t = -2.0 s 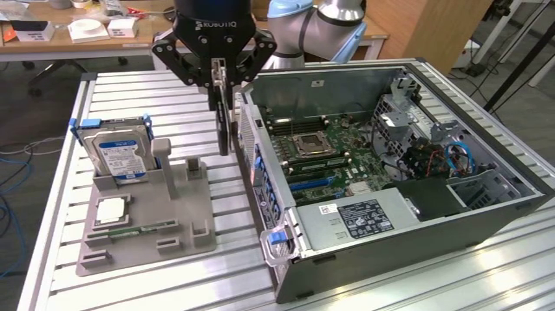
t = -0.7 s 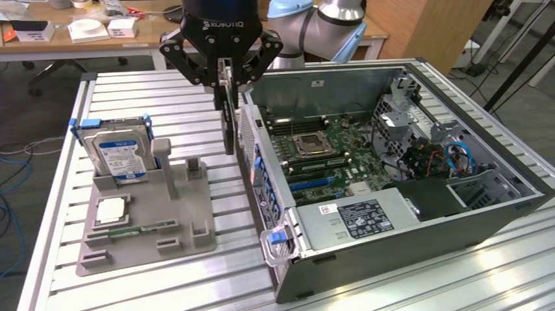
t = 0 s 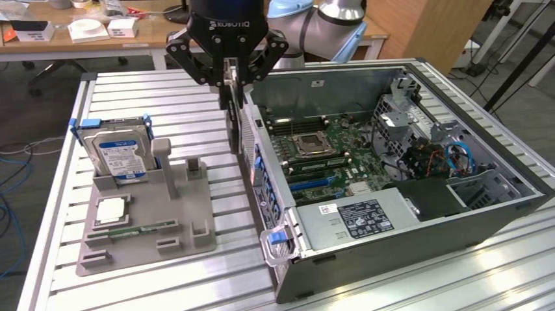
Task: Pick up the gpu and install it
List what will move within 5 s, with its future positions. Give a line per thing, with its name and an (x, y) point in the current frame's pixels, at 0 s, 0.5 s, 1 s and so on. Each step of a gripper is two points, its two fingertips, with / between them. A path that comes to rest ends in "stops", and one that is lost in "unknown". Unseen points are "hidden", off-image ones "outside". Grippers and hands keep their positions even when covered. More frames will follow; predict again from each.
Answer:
graphics card: (232, 110) (235, 109) (237, 109) (239, 109) (241, 109) (243, 109) (244, 108) stops
gripper: (237, 107)/(225, 108) (240, 106)/(227, 107) (242, 106)/(229, 107) (243, 106)/(231, 107) (245, 106)/(233, 107) (247, 106)/(234, 107) (248, 106)/(236, 106) (249, 106)/(237, 106) stops

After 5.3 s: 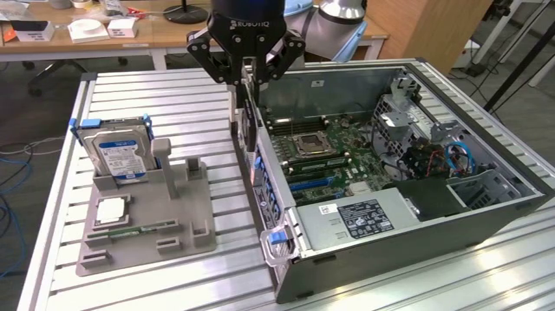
graphics card: (249, 108) (251, 108) (252, 108) (254, 107) (256, 107) (257, 107) (258, 107) (260, 107) (262, 107) stops
gripper: (252, 105)/(240, 106) (254, 105)/(242, 106) (256, 105)/(244, 106) (257, 105)/(245, 106) (259, 105)/(247, 105) (260, 104)/(248, 105) (261, 104)/(249, 105) (262, 104)/(250, 105) (264, 104)/(252, 105) stops

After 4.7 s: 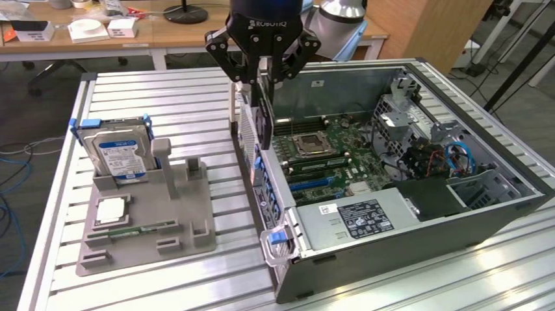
graphics card: (264, 106) (265, 106) (267, 106) (269, 106) (271, 106) (273, 105) (275, 105) (276, 105) (278, 105) stops
gripper: (266, 104)/(254, 105) (267, 104)/(255, 104) (268, 104)/(257, 104) (271, 103)/(259, 104) (273, 103)/(261, 104) (275, 103)/(263, 104) (277, 103)/(265, 104) (278, 103)/(267, 103) (280, 102)/(268, 103) stops

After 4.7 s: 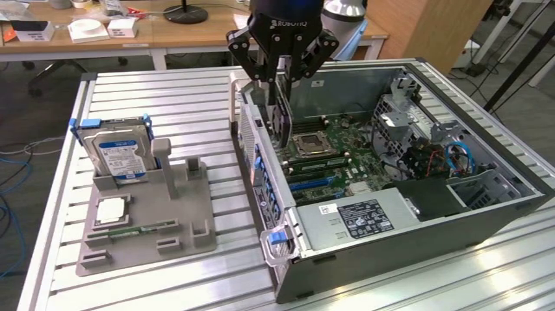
graphics card: (280, 105) (282, 105) (286, 105) (289, 104) (291, 104) (293, 104) (294, 104) (296, 104) (298, 104) stops
gripper: (282, 102)/(271, 103) (284, 102)/(273, 103) (287, 102)/(276, 103) (291, 101)/(279, 102) (292, 101)/(281, 102) (294, 101)/(283, 102) (296, 101)/(284, 102) (297, 101)/(286, 101) (299, 101)/(288, 101) stops

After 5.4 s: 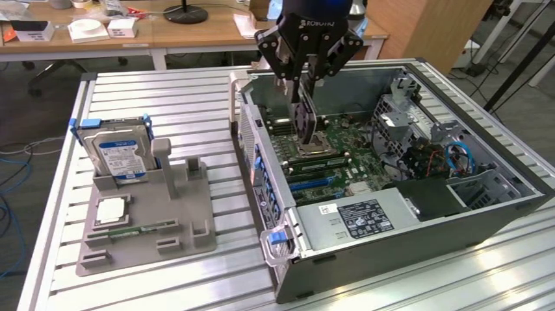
graphics card: (304, 103) (305, 103) (307, 103) (308, 103) (310, 102) (312, 102) (313, 102) (316, 102) (318, 101) stops
gripper: (304, 100)/(293, 101) (306, 100)/(295, 101) (307, 100)/(296, 101) (309, 100)/(298, 100) (311, 99)/(300, 100) (312, 99)/(302, 100) (314, 99)/(303, 100) (316, 99)/(305, 100) (318, 99)/(307, 99) stops

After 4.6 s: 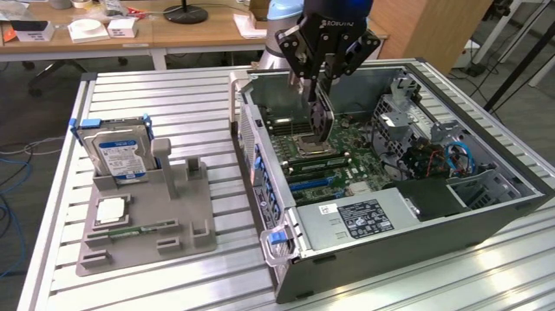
graphics card: (320, 101) (322, 101) (323, 101) (324, 101) (325, 101) (326, 101) (327, 100) (328, 100) (330, 100) stops
gripper: (320, 99)/(309, 99) (322, 98)/(311, 99) (323, 98)/(313, 99) (325, 98)/(314, 99) (326, 98)/(315, 99) (327, 98)/(316, 99) (327, 98)/(317, 99) (328, 98)/(317, 98) (329, 98)/(319, 98) (331, 97)/(321, 98) (334, 97)/(323, 98)

